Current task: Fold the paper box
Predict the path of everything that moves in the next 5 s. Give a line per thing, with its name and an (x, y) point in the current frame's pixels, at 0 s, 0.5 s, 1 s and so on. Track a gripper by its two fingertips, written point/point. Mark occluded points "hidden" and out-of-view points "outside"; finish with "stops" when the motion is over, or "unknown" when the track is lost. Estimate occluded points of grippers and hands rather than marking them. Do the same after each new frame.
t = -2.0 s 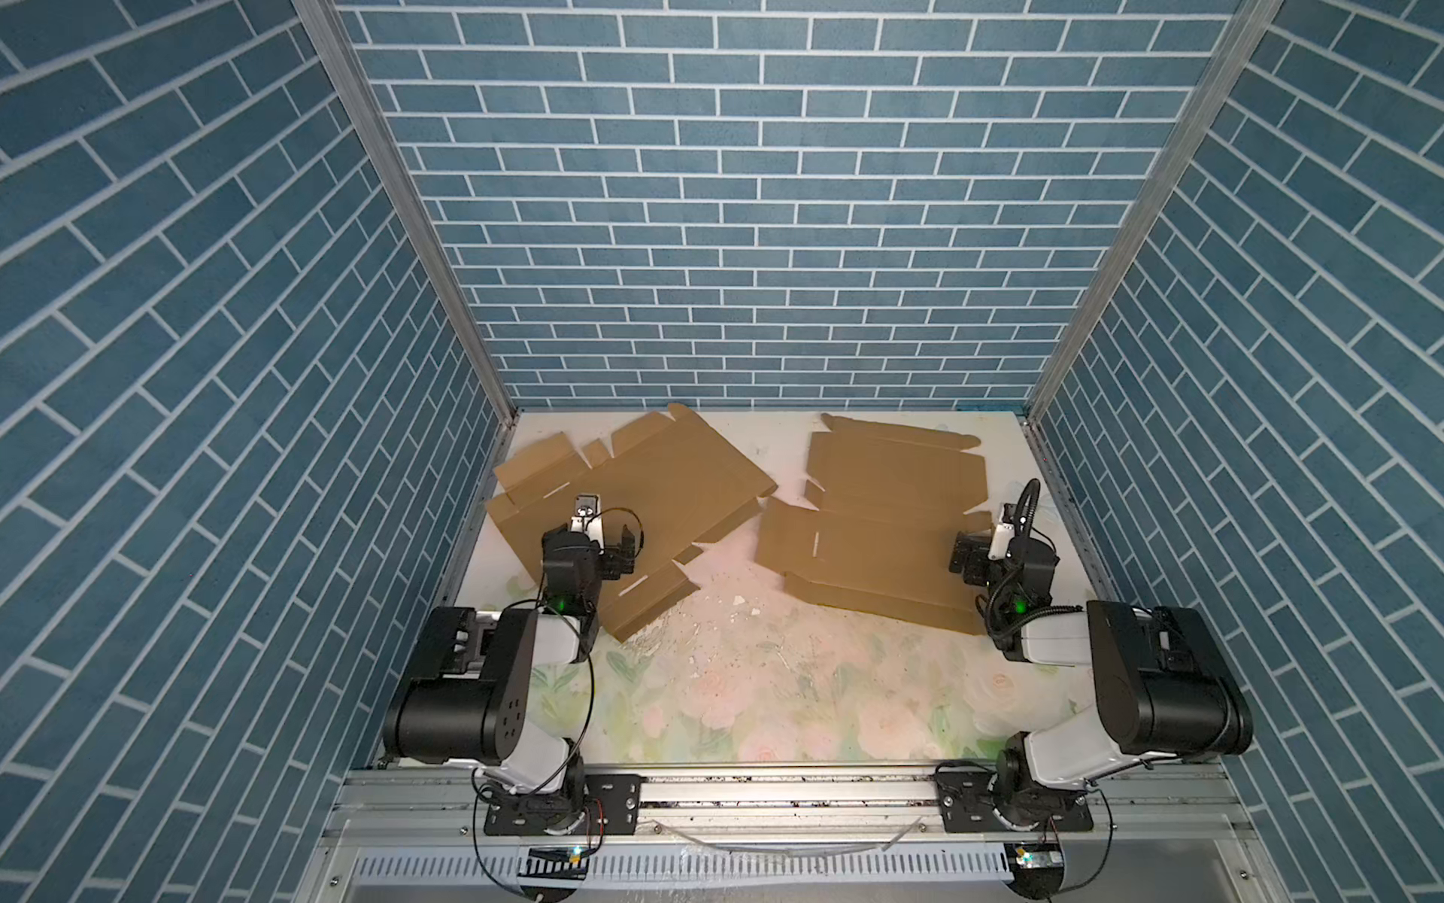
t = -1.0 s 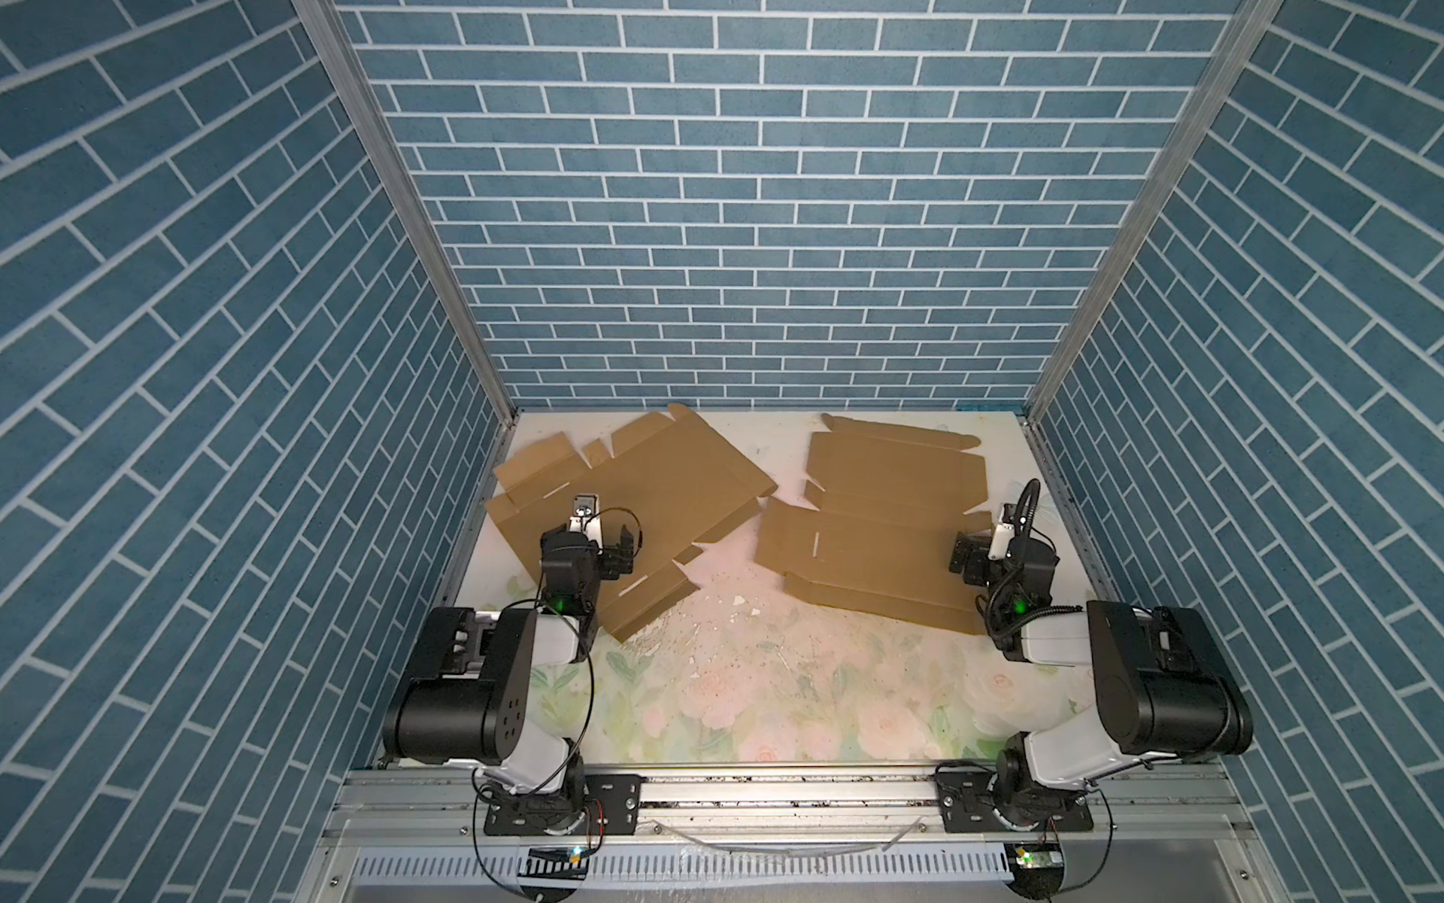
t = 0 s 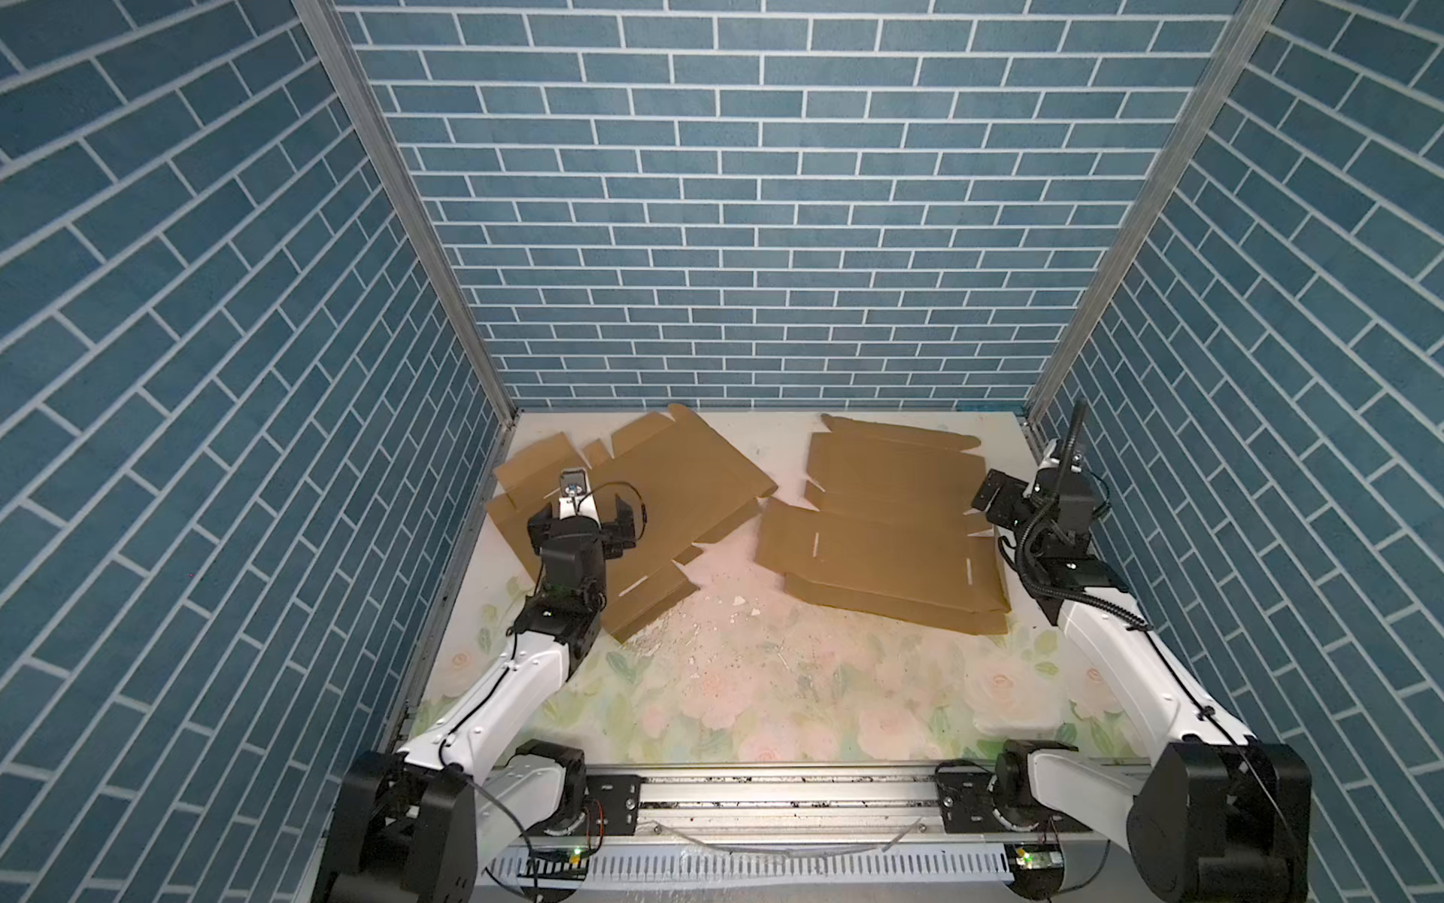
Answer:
flat brown cardboard box: (887, 524) (887, 524) (887, 524) (887, 524) (887, 528) (842, 499) (828, 503) (814, 508) (801, 517) (785, 558) (792, 620)
robot's left gripper: (553, 504)/(615, 497) (592, 481)/(641, 470) (722, 545)/(764, 544) (762, 558)/(790, 554) (784, 552)/(785, 552) (746, 557)/(747, 557) (741, 591)/(742, 590) (760, 599)/(761, 599) (768, 601)/(770, 599) (740, 559)/(769, 545) (758, 566)/(780, 563)
robot's right gripper: (994, 474)/(1052, 497) (919, 543)/(953, 567) (877, 561)/(908, 579) (874, 563)/(903, 580) (875, 569)/(905, 585) (915, 533)/(946, 557) (883, 564)/(914, 602) (864, 569)/(876, 595) (864, 578)/(867, 583) (881, 591)/(882, 591) (903, 611)/(905, 611)

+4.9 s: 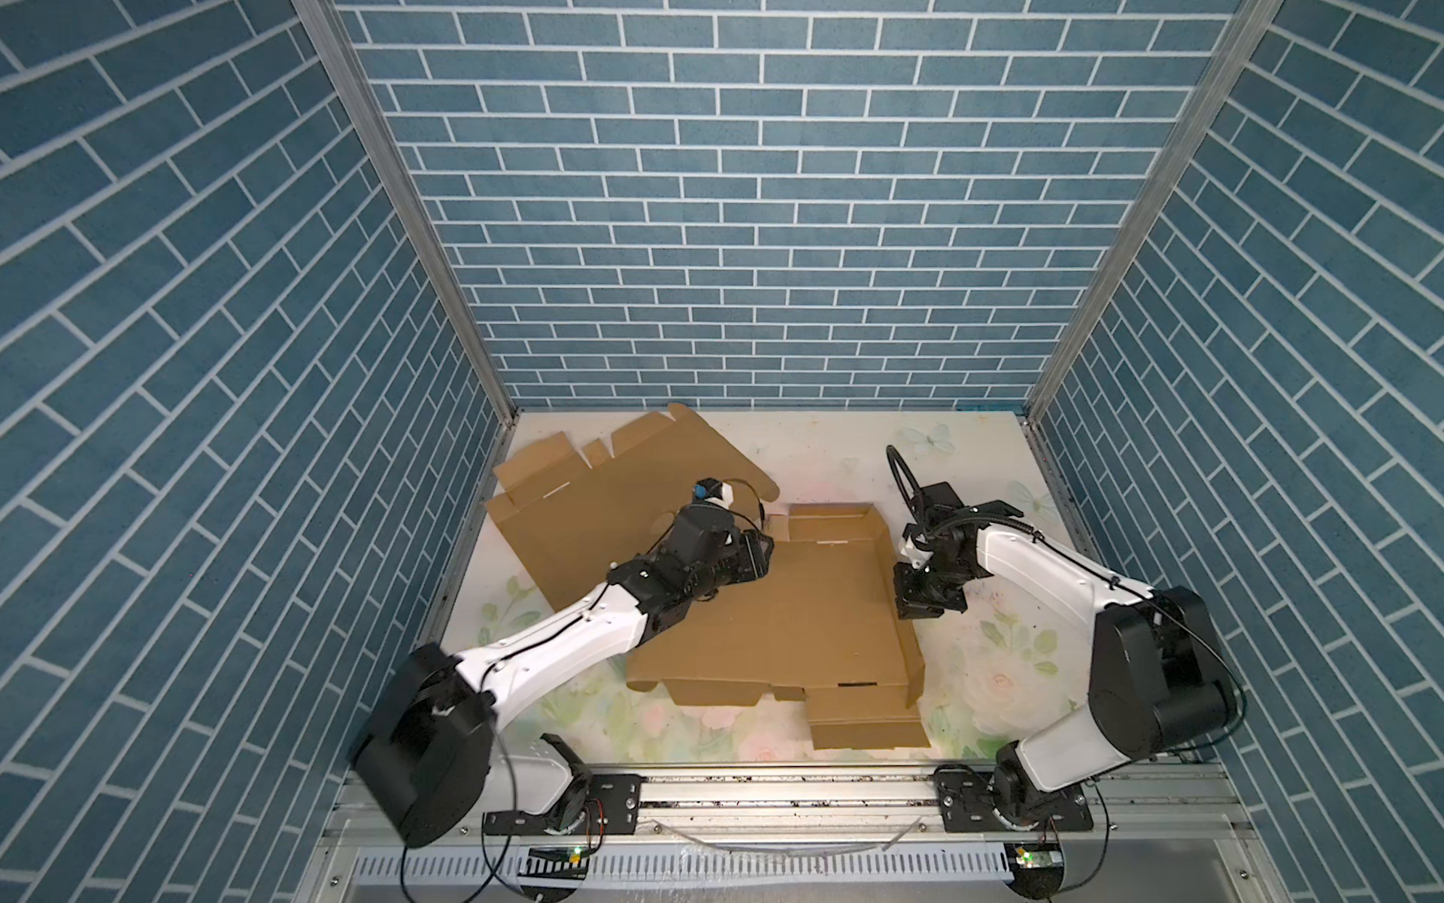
flat brown cardboard box: (794, 621) (781, 615) (784, 612) (811, 612) (837, 612) (852, 613) (851, 617) (851, 620) (851, 626) (851, 613) (851, 610)
robot's left gripper: (745, 547)/(772, 542) (753, 613)/(769, 611) (755, 607)/(775, 604) (734, 512)/(760, 509) (730, 524)/(760, 520) (747, 488)/(777, 482) (776, 468)/(806, 465) (785, 477)/(812, 474) (793, 495)/(819, 491) (739, 524)/(766, 523) (730, 570)/(763, 571)
robot's right gripper: (902, 615)/(903, 616) (880, 591)/(893, 592) (894, 587)/(895, 587) (919, 535)/(920, 535) (903, 511)/(904, 510) (884, 507)/(885, 506) stops

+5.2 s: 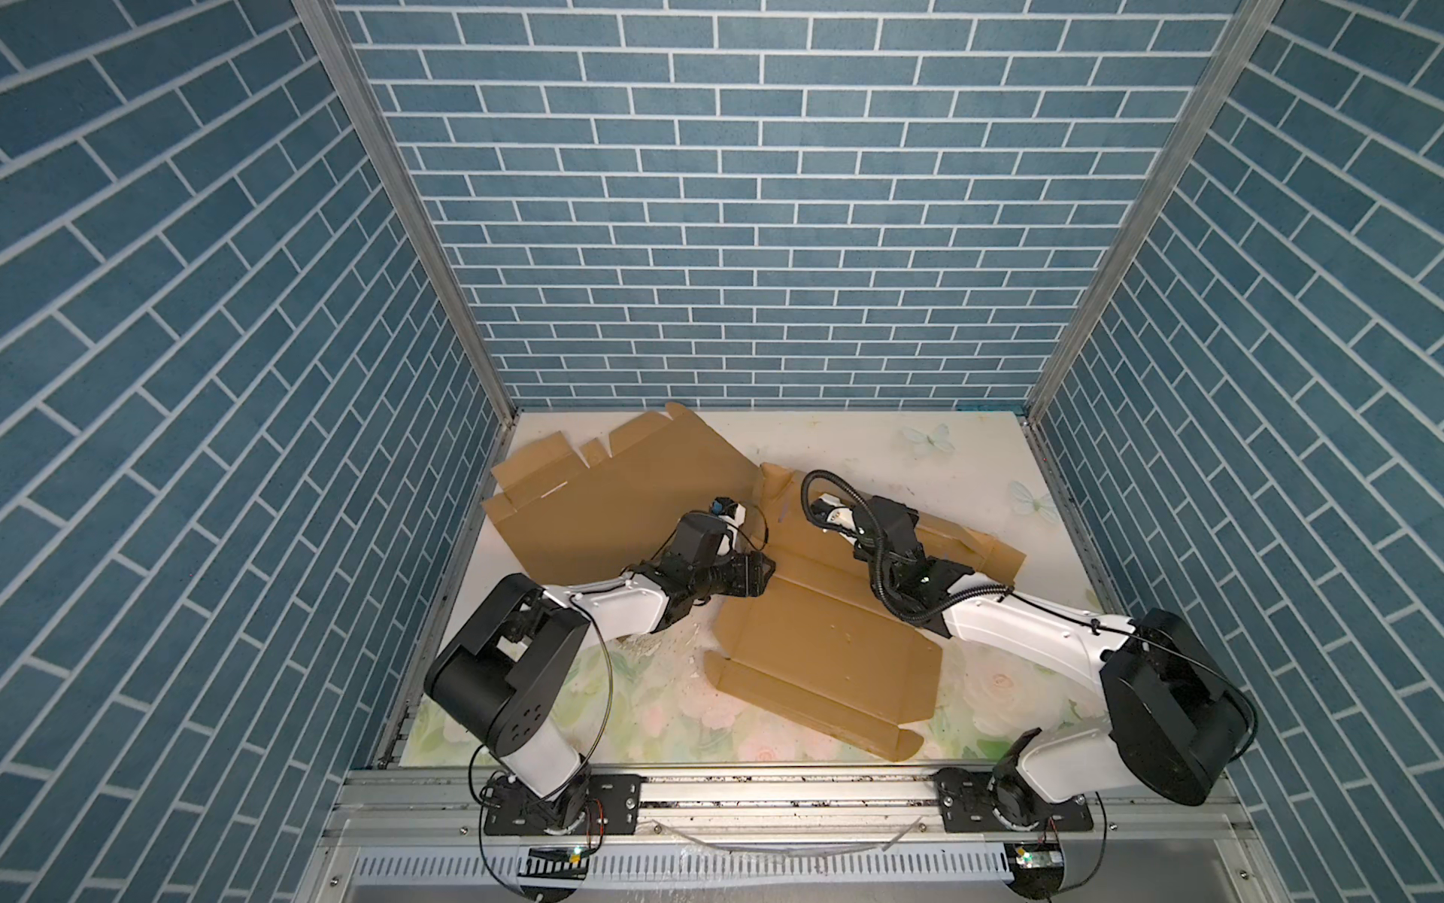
robot's left gripper: (741, 563)/(774, 566) (768, 558)/(799, 563) (743, 535)/(774, 541) (689, 492)/(717, 488) (721, 509)/(747, 508) (727, 549)/(758, 555) (706, 528)/(739, 540) (707, 503)/(731, 515) (743, 517)/(757, 529) (753, 528)/(770, 542) (737, 516)/(764, 534)

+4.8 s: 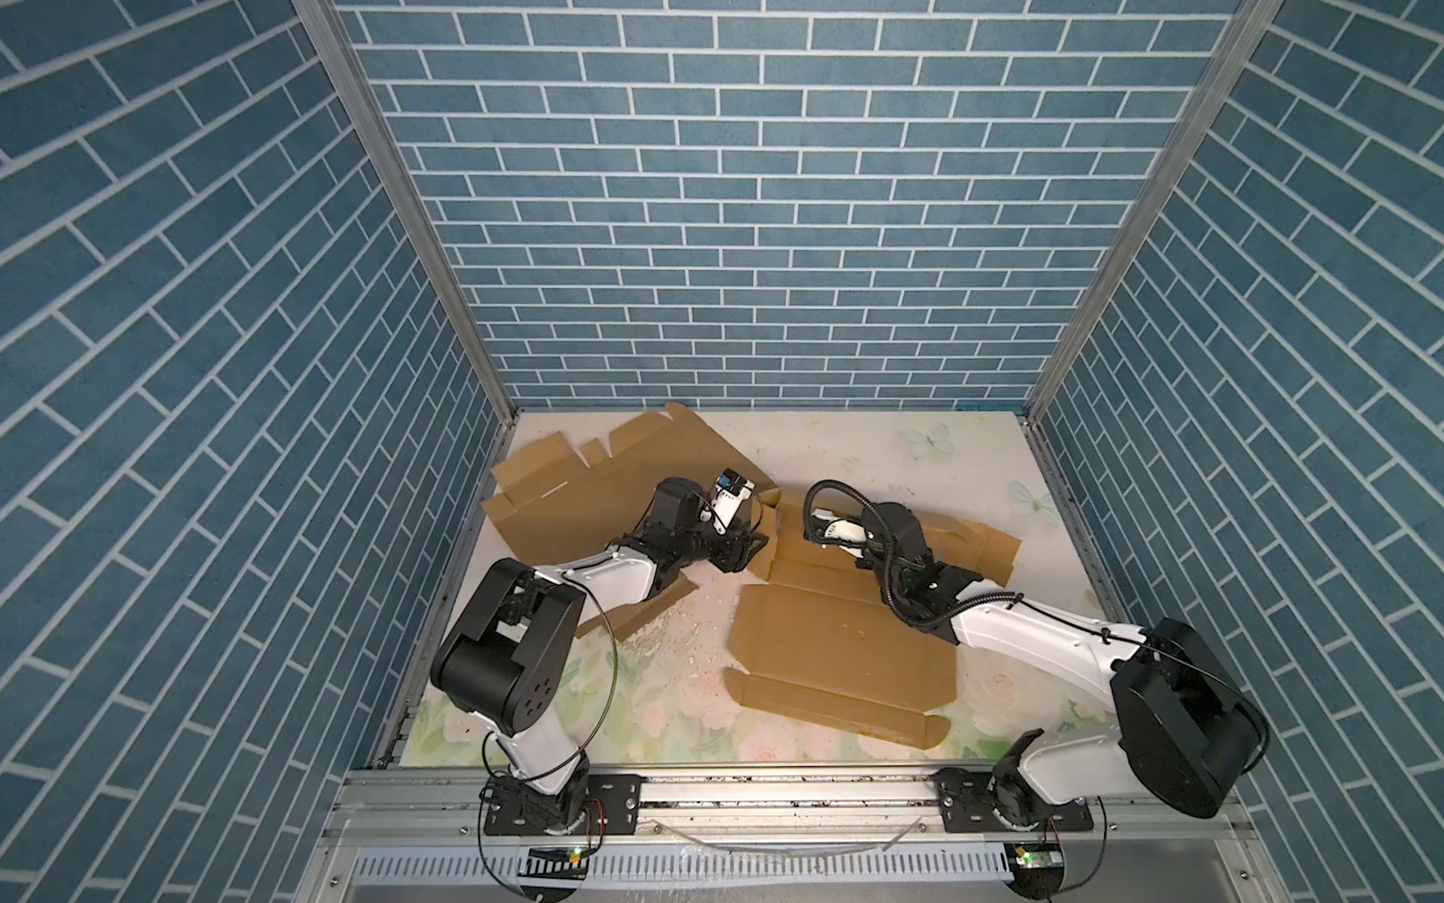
robot's left gripper: (740, 521)/(765, 539) (751, 515)/(772, 532) (741, 524)/(764, 542) (679, 476)/(707, 492) (711, 505)/(736, 518) (729, 522)/(754, 538) (728, 547)/(750, 563) (696, 507)/(719, 521) (720, 510)/(739, 529) (749, 527)/(761, 544) (750, 534)/(766, 549)

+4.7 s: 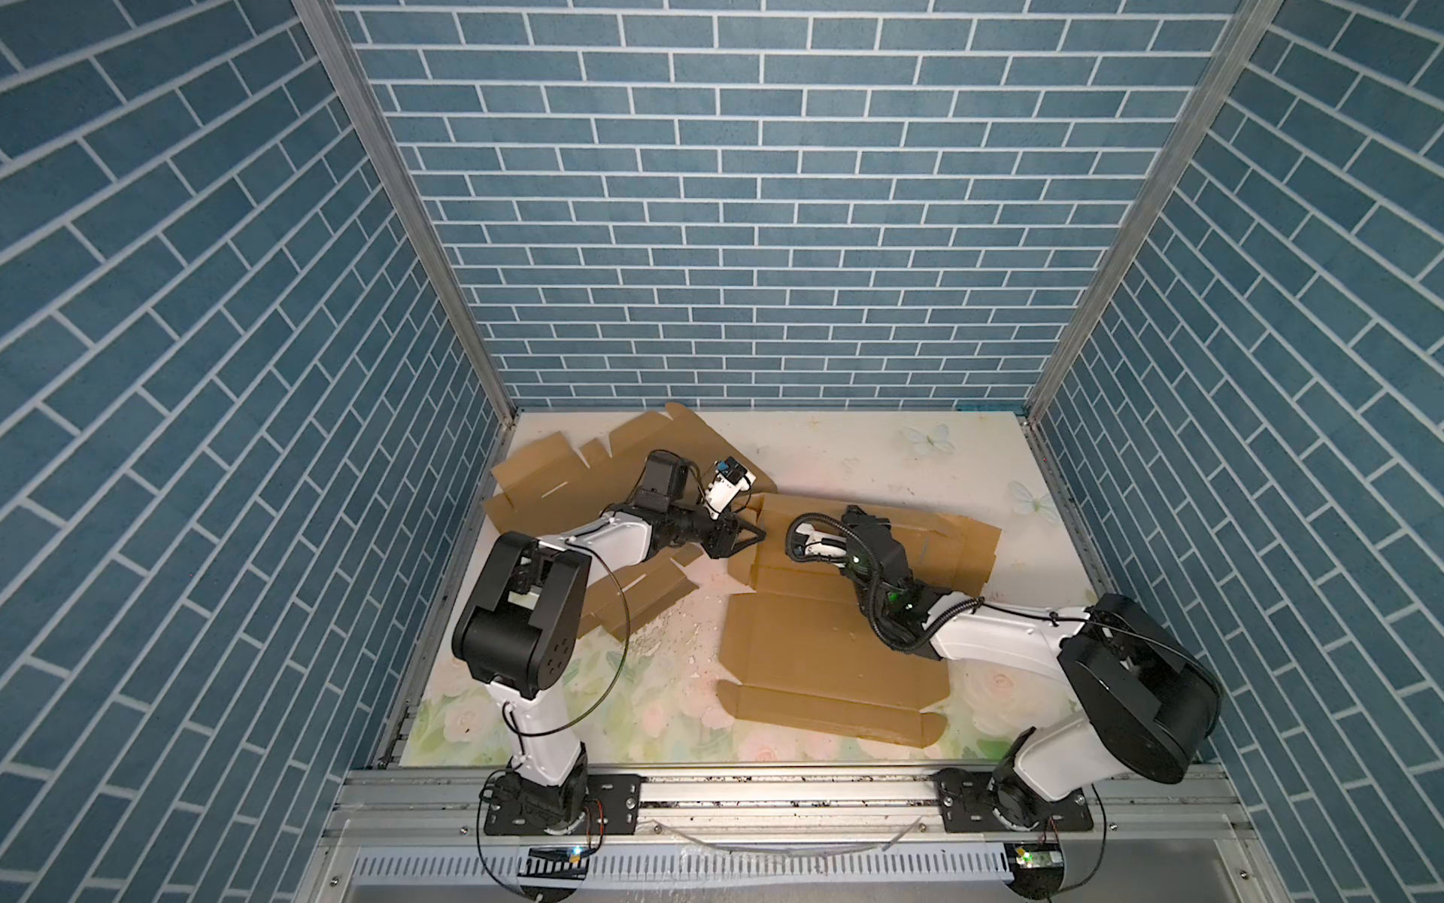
flat brown cardboard box: (846, 612) (850, 613) (859, 599) (875, 563) (875, 564) (875, 565) (871, 566) (864, 565) (859, 568) (849, 580) (852, 581)
robot's left gripper: (753, 524)/(764, 536) (752, 532)/(768, 547) (737, 493)/(759, 510) (716, 438)/(738, 447) (758, 490)/(779, 504) (774, 493)/(789, 507) (790, 495)/(798, 502) (786, 488)/(795, 493) stops
robot's right gripper: (851, 509)/(852, 508) (849, 510)/(849, 509) (869, 498)/(869, 497) (887, 474)/(888, 473) (885, 471)/(885, 470) (884, 472)/(884, 471) (884, 474)/(884, 473) (877, 476)/(877, 475) (873, 485)/(875, 479) (862, 507)/(877, 490) (840, 481)/(860, 473)

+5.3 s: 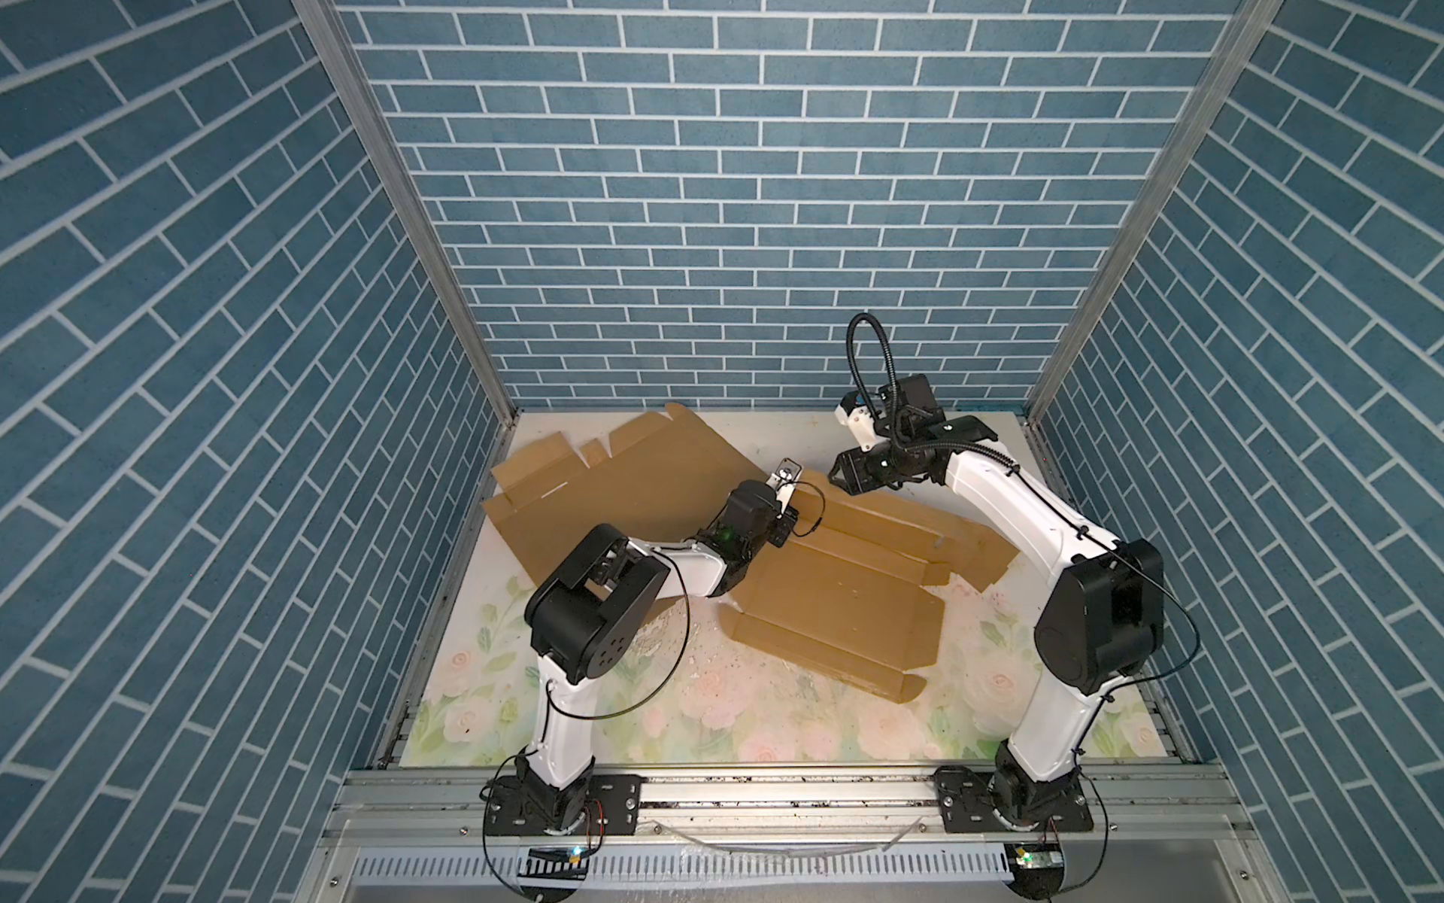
flat brown cardboard box: (853, 582) (853, 587) (853, 587) (853, 587) (853, 587) (852, 587) (841, 586) (823, 584) stops
robot's left gripper: (782, 492)/(784, 493) (773, 495)/(784, 503) (764, 499)/(784, 512) (759, 506)/(782, 518) (750, 511)/(777, 524) (764, 512)/(777, 518) (765, 519)/(768, 521) (733, 531)/(736, 531) stops
robot's right gripper: (830, 478)/(852, 471) (825, 480)/(844, 474) (825, 481)/(843, 475) (825, 482)/(841, 477) (826, 481)/(840, 476) (826, 480)/(840, 476) (824, 481)/(843, 476) (910, 469)/(940, 474) (891, 502)/(922, 515) (877, 507)/(891, 514) (903, 516)/(923, 532)

